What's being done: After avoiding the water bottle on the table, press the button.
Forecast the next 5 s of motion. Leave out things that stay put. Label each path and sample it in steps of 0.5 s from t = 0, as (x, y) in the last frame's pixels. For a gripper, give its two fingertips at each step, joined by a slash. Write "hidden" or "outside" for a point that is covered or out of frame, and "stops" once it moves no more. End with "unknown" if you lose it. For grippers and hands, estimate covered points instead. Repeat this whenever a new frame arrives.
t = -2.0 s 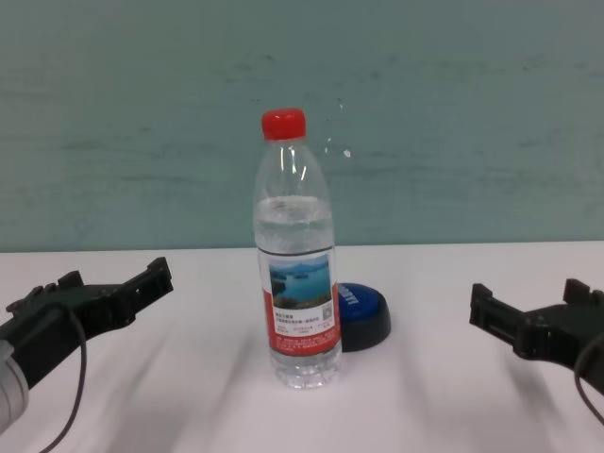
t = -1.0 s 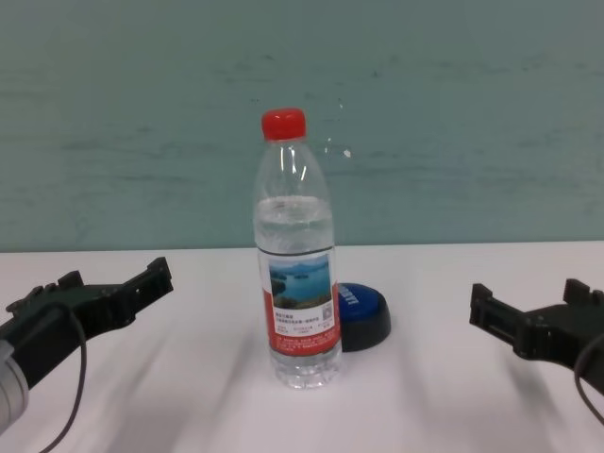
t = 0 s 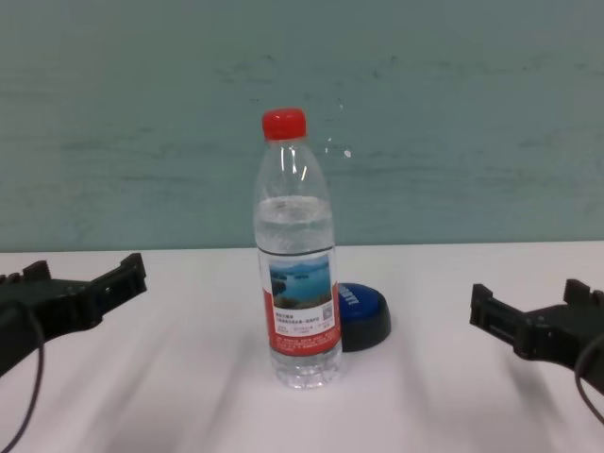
robot's left gripper: (14, 246)/(108, 262) (18, 249)/(115, 274) (88, 270)/(176, 306) (134, 275)/(212, 320) (146, 258)/(224, 309) (142, 253)/(221, 303) (126, 257)/(204, 309) (61, 254)/(136, 304) (33, 234)/(103, 280) (76, 211)/(137, 253) (131, 200)/(187, 241)

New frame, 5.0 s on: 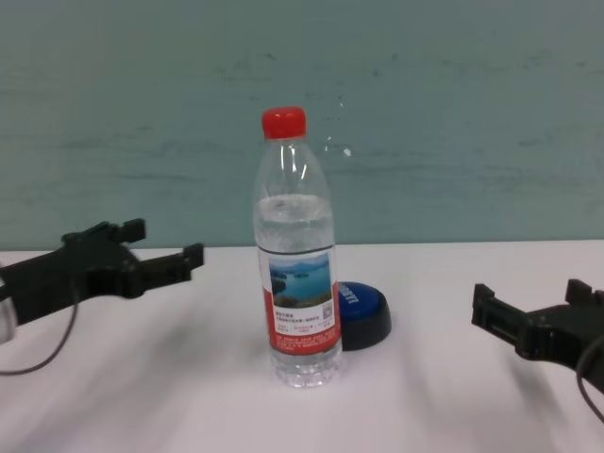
robot's left gripper: (131, 200)/(187, 241) (166, 199)/(220, 239) (172, 197)/(225, 237) (166, 196)/(219, 237) (145, 201)/(200, 247) (113, 204)/(173, 257) (113, 204)/(181, 263) (139, 215)/(216, 266) (162, 244)/(244, 291) (137, 272)/(227, 314) (107, 290)/(199, 330)

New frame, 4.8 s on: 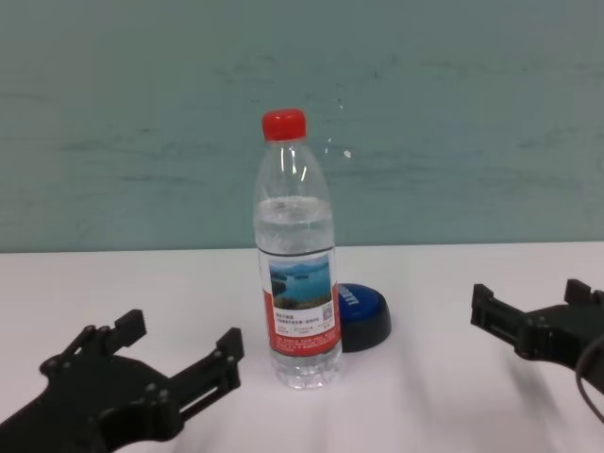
robot's left gripper: (116, 285)/(208, 325) (100, 295)/(191, 335) stops
robot's right gripper: (478, 278)/(566, 277) (478, 278)/(566, 277) (478, 278)/(566, 277) (478, 278)/(566, 277) (478, 278)/(566, 277) (478, 277)/(566, 275) (472, 245)/(559, 242) (442, 195)/(529, 186) (427, 185)/(512, 167) (436, 219)/(520, 193) (436, 265)/(518, 238)

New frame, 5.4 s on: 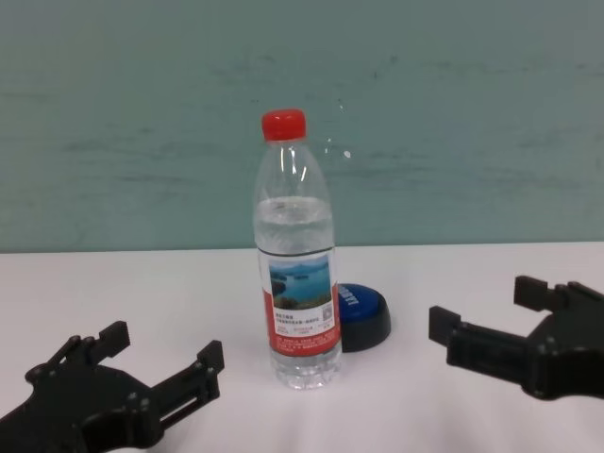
robot's right gripper: (432, 296)/(513, 271) (440, 308)/(522, 287) (470, 300)/(551, 281) (506, 290)/(587, 272) (520, 300)/(601, 281) (520, 305)/(601, 285) (519, 293)/(599, 275) (523, 252)/(599, 236) (510, 212)/(581, 196) (488, 202)/(552, 185) (460, 206)/(521, 189)

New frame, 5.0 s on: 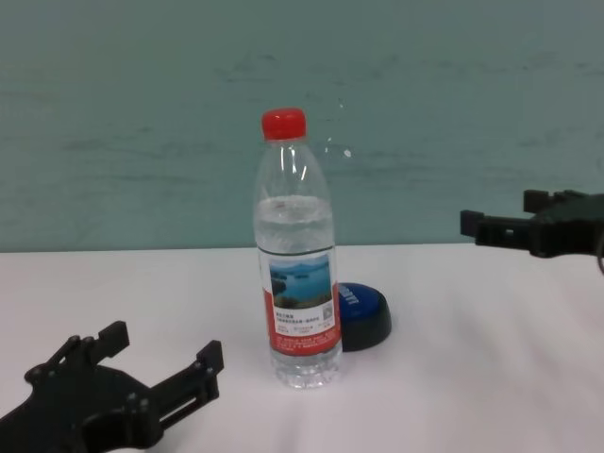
robot's right gripper: (460, 206)/(521, 189) (432, 212)/(490, 195) (415, 214)/(472, 196) (395, 215)/(451, 196) (379, 223)/(434, 204) (370, 240)/(424, 220) (361, 264)/(415, 244) (357, 285)/(410, 264) (356, 285)/(409, 265) (352, 276)/(405, 256) (348, 272)/(400, 253)

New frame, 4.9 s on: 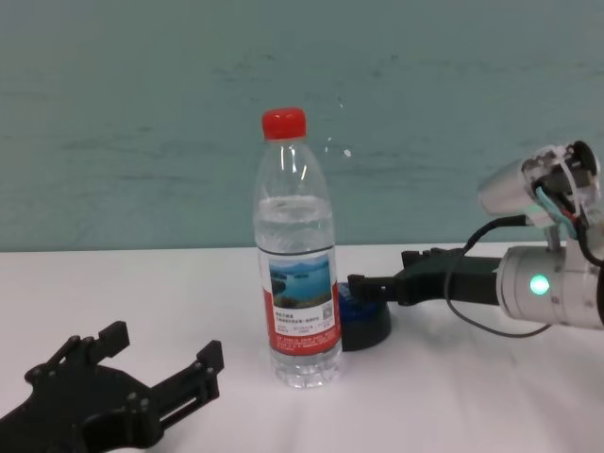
robot's right gripper: (349, 272)/(401, 253) (345, 279)/(397, 259) (341, 270)/(393, 250) (349, 228)/(403, 208) (373, 191)/(430, 171) (412, 169)/(472, 148) (454, 176)/(519, 155) (491, 203)/(561, 182) (507, 239)/(579, 221) (483, 275)/(555, 255) (463, 301)/(532, 279)

